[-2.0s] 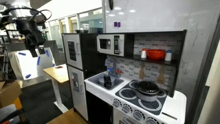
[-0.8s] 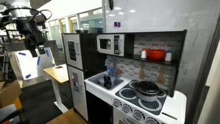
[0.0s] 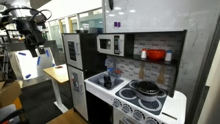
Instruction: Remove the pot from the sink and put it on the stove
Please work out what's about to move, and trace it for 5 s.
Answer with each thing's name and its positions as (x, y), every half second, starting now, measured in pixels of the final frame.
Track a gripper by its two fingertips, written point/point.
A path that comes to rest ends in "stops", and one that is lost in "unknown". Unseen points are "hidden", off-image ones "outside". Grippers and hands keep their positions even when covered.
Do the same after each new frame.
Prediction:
gripper: (43, 54)/(35, 57) (43, 54)/(35, 57) (43, 54)/(35, 57) (43, 54)/(35, 57) (43, 54)/(35, 57) (43, 54)/(35, 57) (43, 54)/(35, 57) (50, 55)/(42, 58) (62, 60)/(52, 64) (79, 60)/(68, 64) (85, 60)/(73, 64)

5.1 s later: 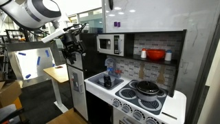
gripper: (85, 60)/(73, 64) (85, 60)/(73, 64) (86, 60)/(74, 64) (95, 65)/(82, 68) (103, 67)/(89, 70) (109, 72)/(96, 75) (110, 78)/(97, 80) (110, 80)/(97, 82) (109, 81)/(97, 83) (111, 84)/(99, 86) (113, 83)/(101, 86)

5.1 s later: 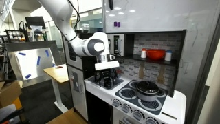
grey pot with black handle: (107, 81) (107, 81) (107, 81) (106, 81) (106, 81) (106, 81) (105, 80) (106, 79) (107, 78) (108, 77) (111, 76)
gripper: (113, 84)/(101, 86) (114, 85)/(102, 88) (111, 87)/(104, 89) (108, 88)/(104, 89) (108, 88)/(104, 89) (108, 85)/(104, 86) (107, 85)/(103, 85) (108, 79)/(103, 79) (108, 76)/(104, 77) (109, 76)/(104, 76) (111, 74)/(106, 74)

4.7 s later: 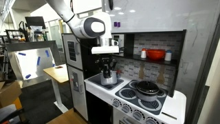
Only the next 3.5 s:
grey pot with black handle: (109, 77) (112, 76) (116, 78) (120, 80) (123, 82) (126, 85) stops
gripper: (109, 75)/(104, 75) (113, 75)/(108, 75) (115, 77)/(110, 77) (117, 79)/(112, 78) (122, 85)/(116, 83) (123, 92)/(118, 90) (125, 93)/(119, 91) (127, 92)/(115, 88)

